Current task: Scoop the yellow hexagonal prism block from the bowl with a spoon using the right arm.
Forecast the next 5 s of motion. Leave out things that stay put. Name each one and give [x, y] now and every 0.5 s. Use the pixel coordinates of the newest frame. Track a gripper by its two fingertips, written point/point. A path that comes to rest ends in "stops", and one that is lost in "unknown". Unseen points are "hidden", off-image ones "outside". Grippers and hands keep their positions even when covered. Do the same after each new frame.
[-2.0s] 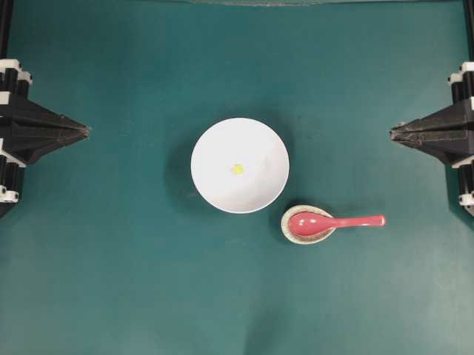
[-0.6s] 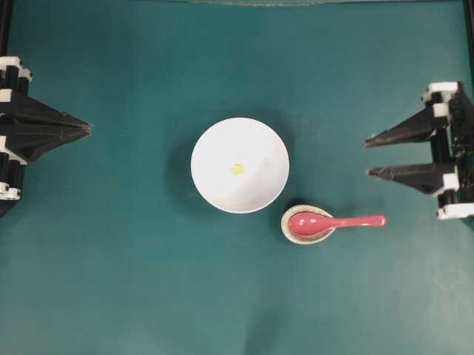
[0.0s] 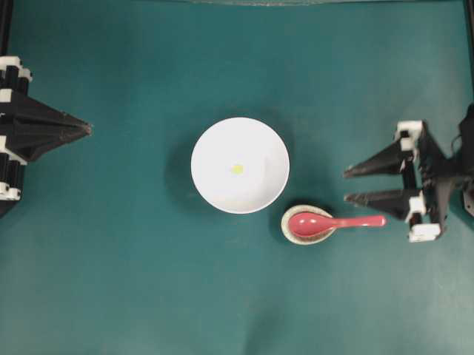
red spoon: [333, 223] [333, 223] [333, 223] [333, 222] [333, 222] [329, 217] [312, 187] [293, 163] [281, 168] [269, 167] [258, 161]
robot's right gripper: [355, 209]/[349, 165] [355, 234]/[350, 193] [353, 240]/[348, 201] [352, 240]/[348, 202] [351, 233]/[348, 208] [352, 235]/[348, 209] [328, 196]/[327, 170] [309, 168]/[311, 143] [292, 177]/[294, 153] [279, 176]/[282, 153] [265, 162]/[269, 139]

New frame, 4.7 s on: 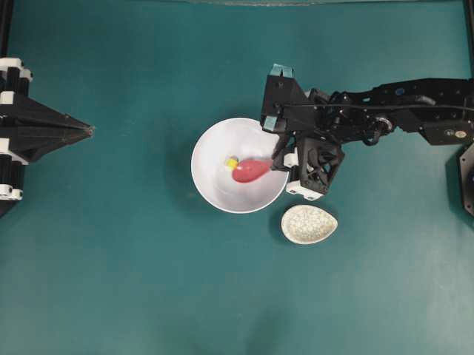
red spoon: [264, 166] [253, 155] [243, 144] [262, 155] [279, 167] [279, 170] [266, 163] [251, 155] [247, 162] [240, 161] [236, 155]
yellow hexagonal block: [232, 163] [238, 168] [244, 173] [244, 174] [244, 174] [244, 174] [233, 169] [218, 164] [212, 166] [210, 163] [206, 157]
robot's right gripper: [272, 171]/[276, 148] [260, 157]/[265, 135] [251, 152]/[256, 128] [273, 161]/[278, 138] [291, 172]/[297, 150] [288, 175]/[295, 154] [271, 170]/[277, 149] [254, 159]/[261, 137] [250, 167]/[256, 145] [243, 165]/[249, 142] [240, 163]/[246, 140]

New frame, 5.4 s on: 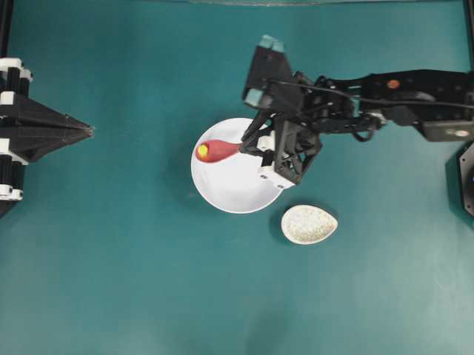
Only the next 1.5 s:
red spoon: [235, 148] [252, 129] [258, 132] [257, 144]
yellow hexagonal block: [203, 151] [223, 127] [228, 132] [227, 145]
robot's right gripper: [241, 154]/[247, 131] [267, 141]/[270, 113] [275, 145]/[278, 116] [275, 157]/[277, 127]

